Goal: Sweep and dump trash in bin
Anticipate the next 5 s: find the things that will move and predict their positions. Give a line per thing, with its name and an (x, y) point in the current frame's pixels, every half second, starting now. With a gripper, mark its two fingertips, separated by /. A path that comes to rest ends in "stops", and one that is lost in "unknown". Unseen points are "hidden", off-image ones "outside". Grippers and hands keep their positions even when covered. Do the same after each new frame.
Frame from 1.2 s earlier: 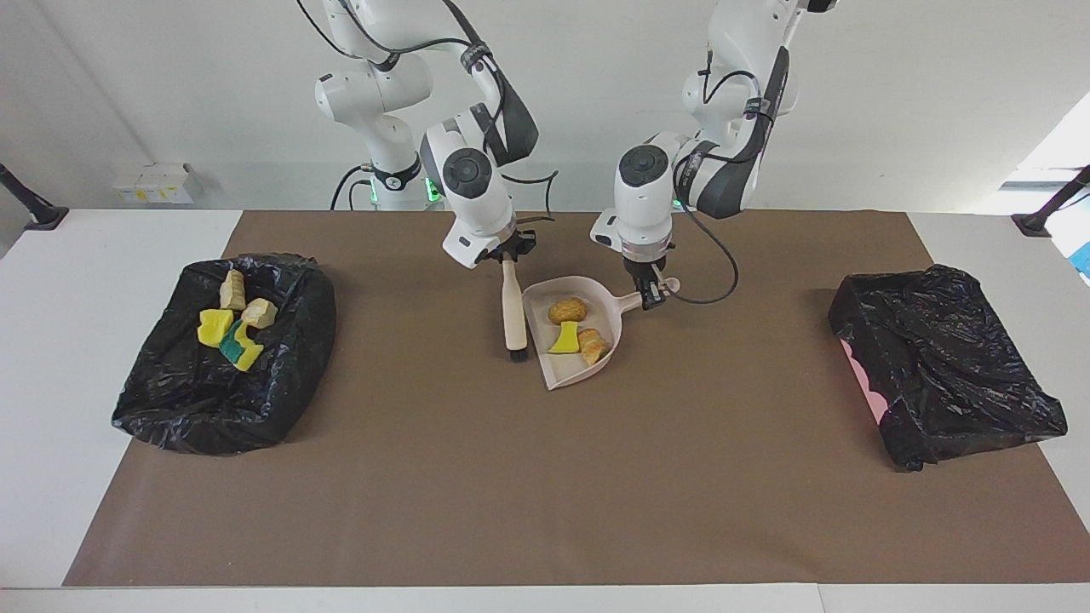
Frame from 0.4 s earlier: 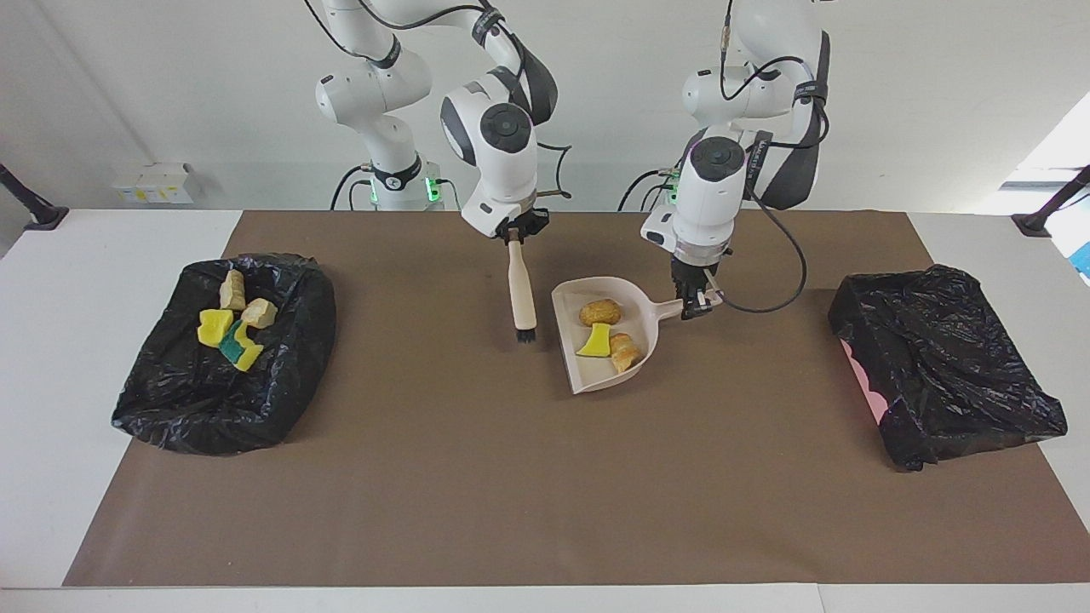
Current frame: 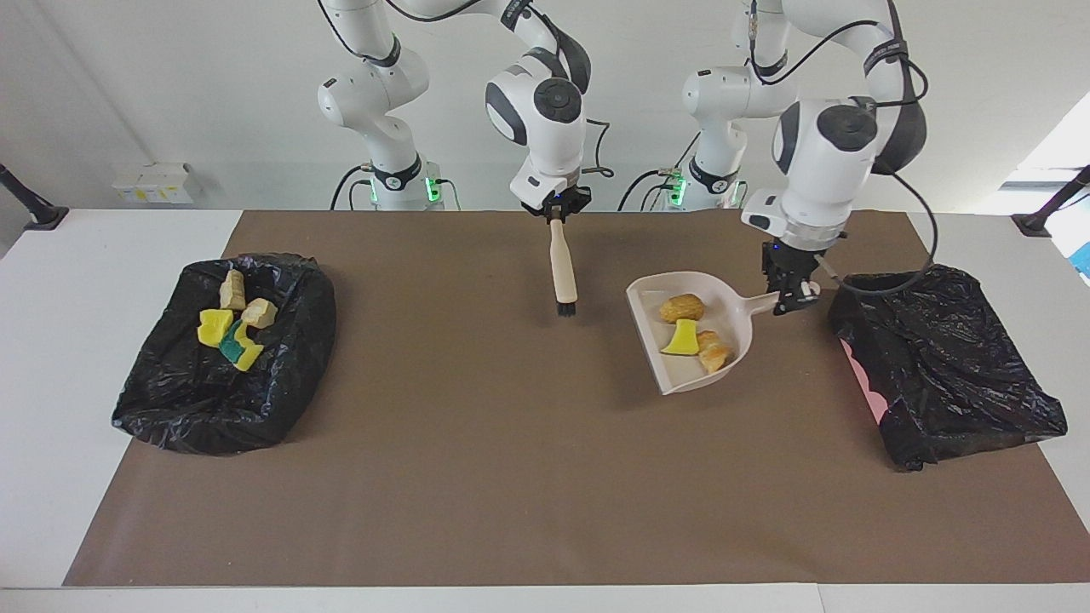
beige hand brush: (562, 264) (583, 269) stops
beige dustpan: (697, 329) (834, 315) (939, 310) (991, 313) (1016, 315) (1039, 313) (1027, 305) (956, 320) (899, 341) (758, 387) (667, 406)
brown oval bread roll: (683, 308) (815, 292) (914, 286) (957, 290) (923, 296) (904, 298) (901, 303) hidden hidden (901, 303) (901, 303)
yellow sponge piece: (681, 339) (828, 322) (939, 317) (985, 320) (964, 326) (945, 324) (949, 315) hidden hidden (949, 315) (949, 315)
tan bread chunk: (712, 351) (862, 339) (977, 332) (1027, 333) (992, 343) (949, 351) (950, 354) hidden hidden (950, 354) (950, 354)
robot's left gripper: (767, 302)/(774, 314) (913, 285)/(926, 298) (1028, 269)/(1046, 280) outside outside outside outside (1036, 257)/(1054, 268) (906, 285)/(924, 294) (771, 309)/(788, 314) (659, 331)/(676, 333)
robot's right gripper: (548, 222)/(560, 221) (574, 235)/(585, 235) (566, 237)/(602, 237) (521, 241)/(568, 240) (434, 255)/(486, 249) (323, 265)/(379, 261) (268, 254)/(328, 254) (261, 221)/(321, 220) stops

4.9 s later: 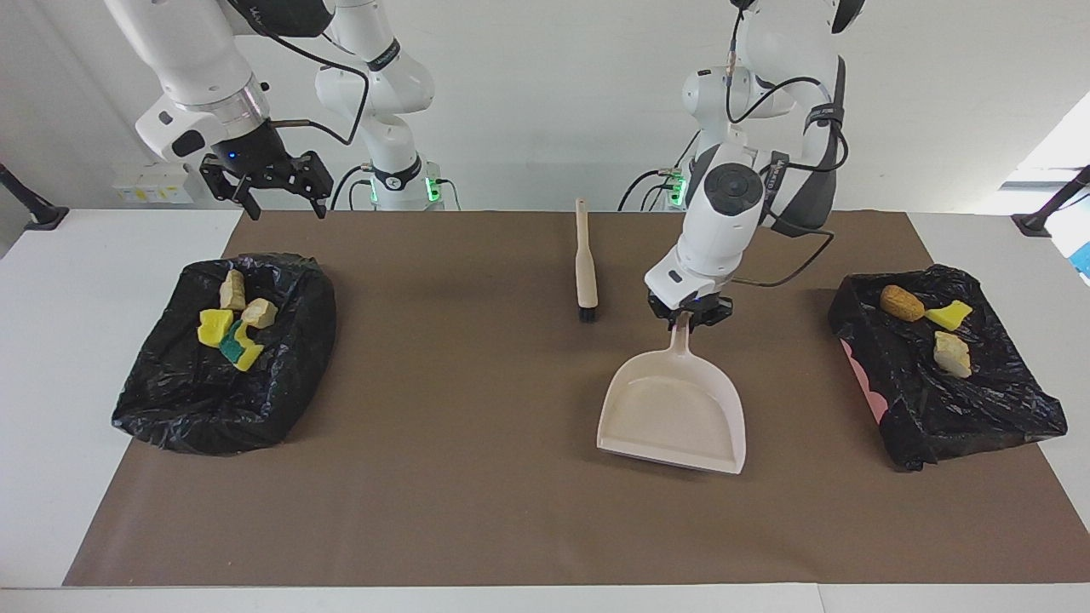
beige dustpan: (673, 405) (628, 412) (603, 420) stops
robot's left gripper: (671, 329)/(687, 331) (612, 337)/(628, 339) (590, 349)/(606, 350) (588, 353)/(605, 354) (585, 352)/(630, 353) (662, 322)/(717, 323) (773, 248)/(836, 251) (827, 191)/(892, 197) (840, 191)/(904, 198) stops

